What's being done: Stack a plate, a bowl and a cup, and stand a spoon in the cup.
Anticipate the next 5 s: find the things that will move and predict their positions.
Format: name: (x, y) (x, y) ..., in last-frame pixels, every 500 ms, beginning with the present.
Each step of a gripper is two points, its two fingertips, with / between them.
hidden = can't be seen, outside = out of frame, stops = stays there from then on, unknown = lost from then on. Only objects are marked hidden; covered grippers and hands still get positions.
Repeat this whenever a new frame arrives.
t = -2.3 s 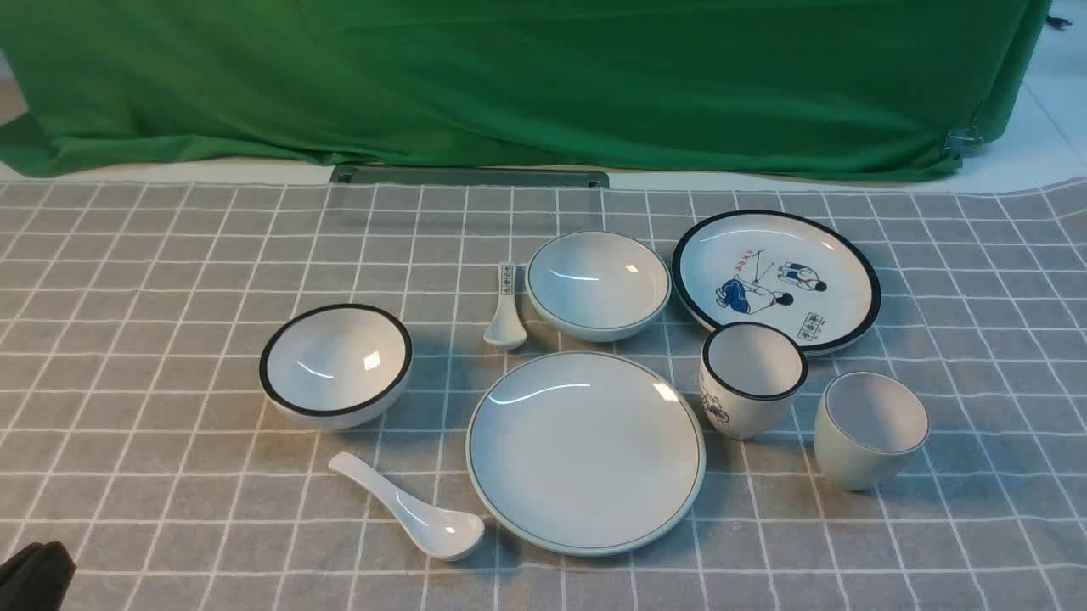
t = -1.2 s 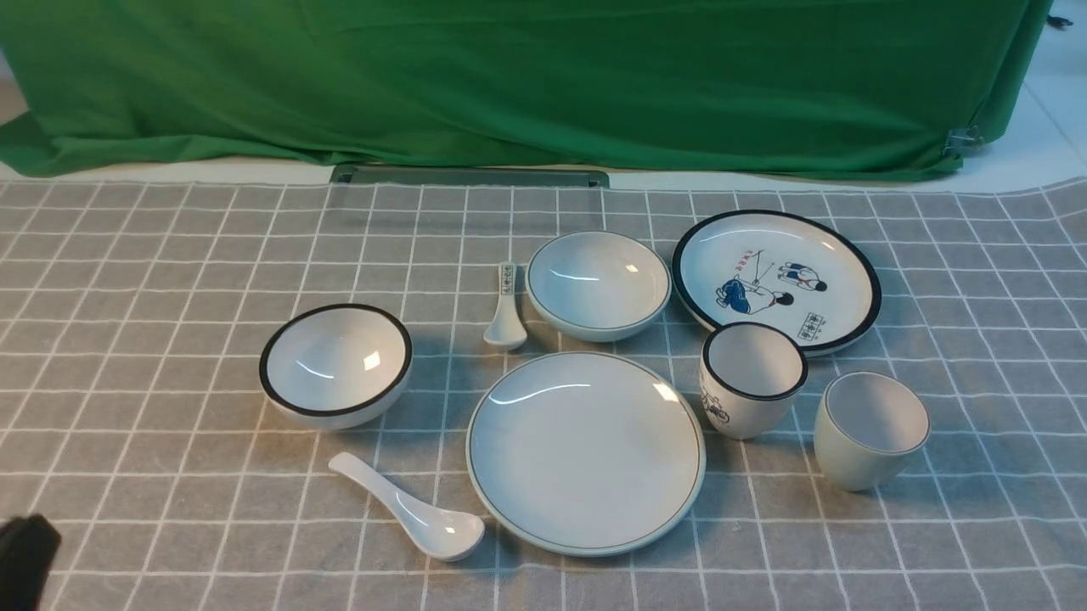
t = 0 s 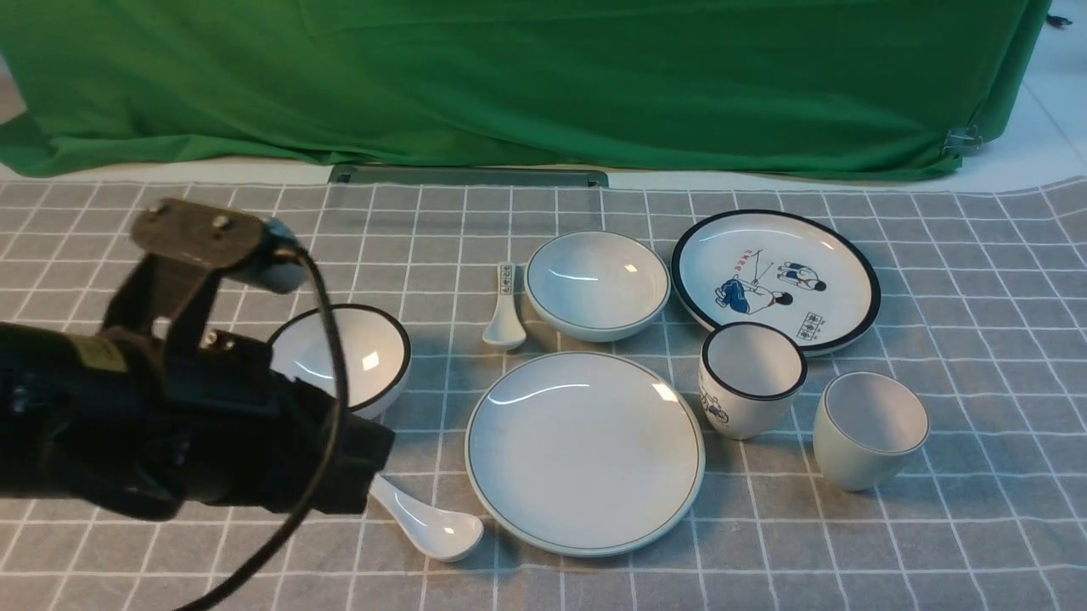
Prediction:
white bowl with thin green rim: (598, 285) (598, 285) (598, 285) (598, 285) (598, 285) (590, 278) (559, 277) (575, 395) (588, 427) stops
robot's left gripper: (357, 429)/(359, 431) (365, 466)/(367, 468) (487, 331)/(488, 333) (607, 289)/(608, 300) (608, 287)/(605, 338) (585, 299)/(584, 326) (578, 305)/(579, 308) (607, 474)/(607, 477) (612, 478)/(613, 487) (613, 400)/(637, 471) (499, 368)/(500, 369)
robot's right gripper: outside outside outside outside outside outside outside outside outside (1010, 500)/(1068, 466) (864, 439)/(908, 413)

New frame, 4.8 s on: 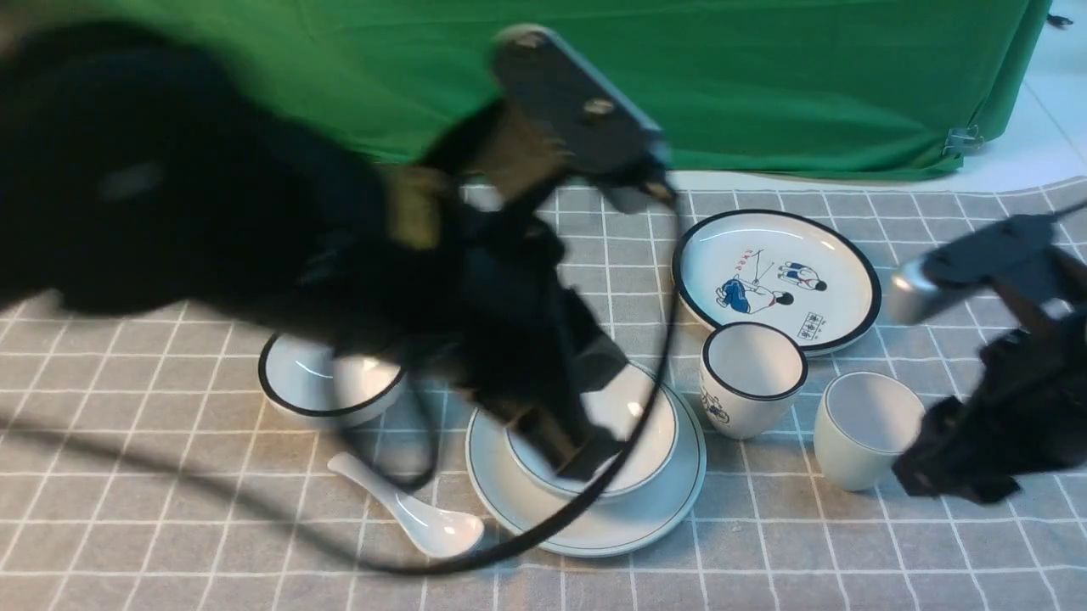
plain white cup: (871, 429) (895, 432) (919, 434) (702, 370) (609, 371) (607, 394) (600, 395) stops
robot's left gripper: (597, 337)/(604, 349) (362, 462)/(363, 464) (333, 471)/(334, 473) (328, 494)/(329, 496) (311, 565)/(312, 567) (309, 569)/(310, 570) outside (350, 557)/(351, 558) (334, 503)/(385, 498) (359, 467)/(415, 458) (352, 480)/(407, 470)
robot's right gripper: (916, 484)/(964, 454) (826, 458)/(864, 433) (850, 480)/(858, 474) (620, 394)/(629, 385) (558, 409)/(566, 401) (556, 434)/(575, 416) (554, 362)/(605, 318) (795, 320)/(805, 309) (891, 425)/(902, 410) (892, 432)/(905, 414) (892, 447)/(906, 427)

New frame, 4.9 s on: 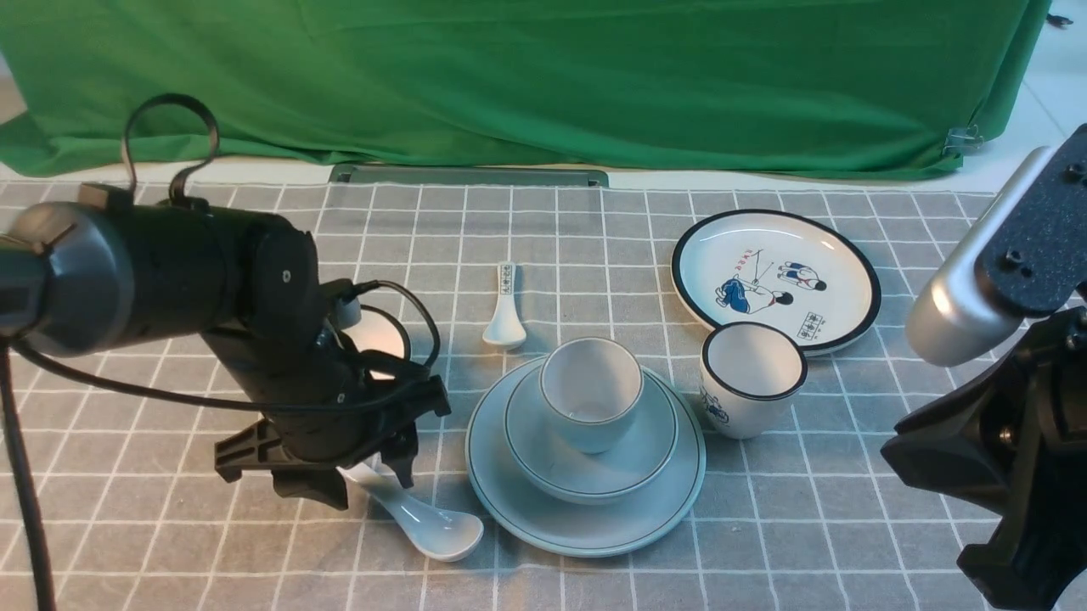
large plain white spoon: (408, 507) (411, 513) (363, 546) (372, 529) (494, 361) (588, 231) (584, 255) (608, 286) (609, 310) (609, 333) (610, 351)
robot's left gripper: (352, 478)/(406, 468) (348, 482)/(402, 475) (349, 509)/(377, 507) (335, 534)/(351, 536) (458, 347)/(474, 353) (646, 160)/(662, 169) (602, 186)/(618, 195) (655, 265)/(668, 275) (650, 302)/(664, 313) (624, 265)/(682, 314) (438, 283)/(445, 288)
robot's right gripper: (892, 447)/(906, 427) (893, 448)/(907, 427) (898, 458)/(913, 435) (900, 461)/(915, 438) (936, 431)/(951, 412) (1083, 425)/(1085, 422) outside outside stops

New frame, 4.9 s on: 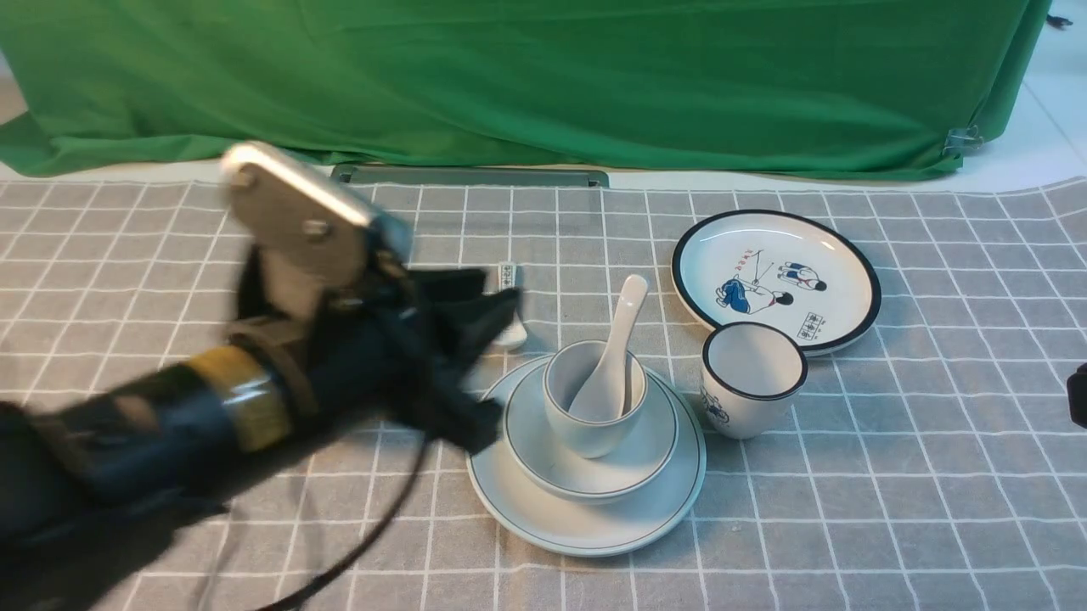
robot's left gripper: (503, 273)/(529, 294) (190, 431)/(191, 433) (193, 548)/(195, 550) (217, 587)/(218, 589) (217, 587)/(218, 589) (216, 587)/(219, 589) (216, 587)/(219, 589) (216, 587)/(219, 589) (143, 531)/(145, 532) (2, 552)/(5, 552) (6, 548)/(8, 548)
robot's right gripper: (1085, 384)/outside (1043, 466)/(1047, 463) (992, 463)/(996, 461) (1071, 447)/(1076, 445) outside outside outside outside outside stops

